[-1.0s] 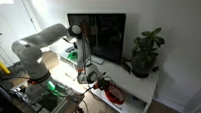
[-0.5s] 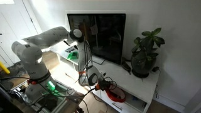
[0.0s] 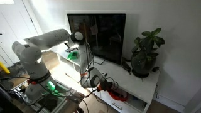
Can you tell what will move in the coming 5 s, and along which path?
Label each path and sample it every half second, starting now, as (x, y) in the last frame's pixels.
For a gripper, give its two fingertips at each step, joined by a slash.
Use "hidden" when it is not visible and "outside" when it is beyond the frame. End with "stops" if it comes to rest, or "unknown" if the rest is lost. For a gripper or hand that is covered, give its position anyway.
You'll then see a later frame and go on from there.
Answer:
red plastic bowl: (117, 93) (120, 94) (121, 95) (121, 95) (121, 95) (121, 95) stops
gripper: (111, 89)/(111, 90) (113, 90)/(113, 90) (114, 89)/(114, 90) (115, 90)/(115, 90) (115, 90)/(115, 90) (115, 89)/(114, 90) (114, 88)/(113, 88) (114, 88)/(112, 89) (113, 88)/(109, 92) (113, 88)/(107, 91) (113, 89)/(106, 91)

